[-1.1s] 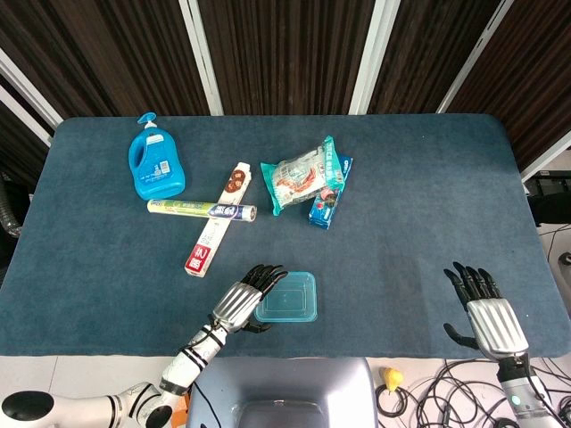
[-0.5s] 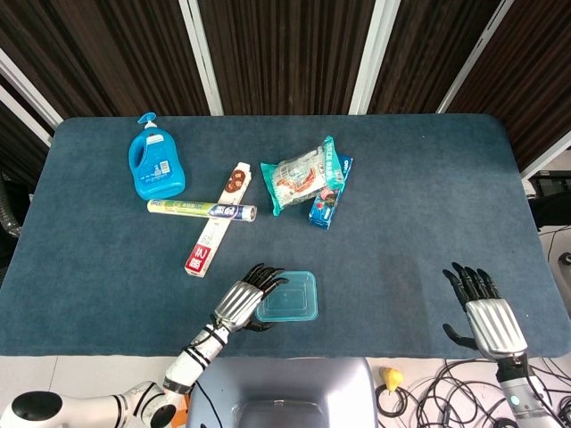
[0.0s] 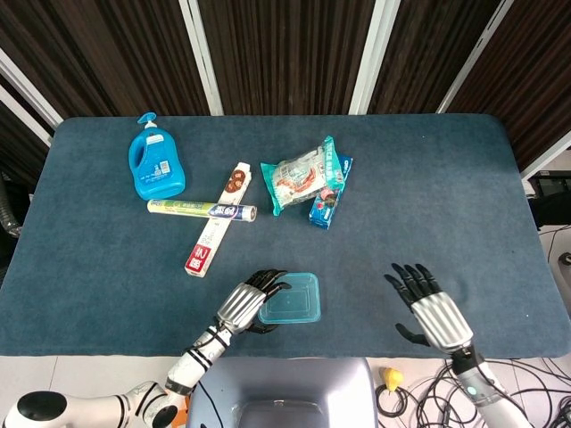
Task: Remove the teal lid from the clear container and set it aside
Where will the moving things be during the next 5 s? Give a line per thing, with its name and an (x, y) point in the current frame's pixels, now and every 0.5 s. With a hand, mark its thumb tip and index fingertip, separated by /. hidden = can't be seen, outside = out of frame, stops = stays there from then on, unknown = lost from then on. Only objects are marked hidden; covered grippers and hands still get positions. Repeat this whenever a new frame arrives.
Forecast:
clear plastic container: (289, 298) (289, 298) (287, 299) (286, 299) (286, 299) (286, 298) (284, 296) (283, 298) (284, 302) (282, 300) (269, 284)
left robot hand: (277, 325)/(292, 287) (277, 325)/(292, 287) (276, 325)/(290, 288) (275, 325)/(290, 288) (275, 325)/(289, 287) (275, 324)/(289, 286) (272, 322)/(286, 284) (271, 324)/(286, 287) (275, 325)/(289, 287) (276, 322)/(285, 276) (261, 307)/(270, 255)
right robot hand: (396, 325)/(385, 276) (320, 327)/(309, 304) (309, 326)/(301, 309) (309, 325)/(302, 308) (309, 324)/(302, 308) (309, 319)/(302, 302) (302, 315)/(297, 298) (301, 317)/(292, 298) (299, 322)/(292, 305) (298, 322)/(291, 308) (296, 316)/(291, 306)

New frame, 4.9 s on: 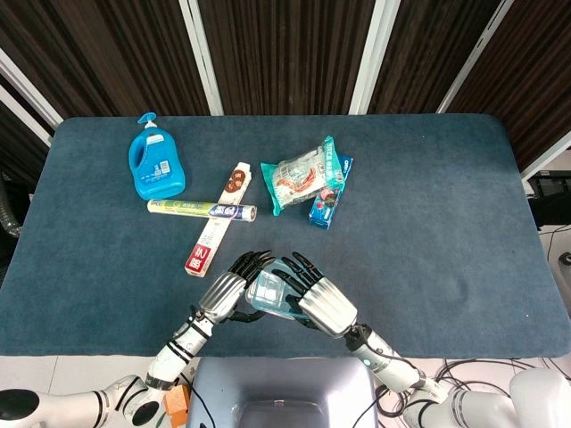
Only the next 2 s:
teal lid: (282, 291) (307, 280) (356, 266) (366, 279) (366, 279)
clear plastic container: (274, 288) (257, 281) (253, 287) stops
left robot hand: (265, 312)/(275, 259) (240, 301)/(250, 253) (211, 311)/(223, 263) (191, 309)/(199, 261) (170, 315)/(178, 265)
right robot hand: (294, 317)/(290, 307) (319, 304)/(316, 293) (363, 289)/(358, 269) (371, 310)/(353, 263) (379, 336)/(358, 282)

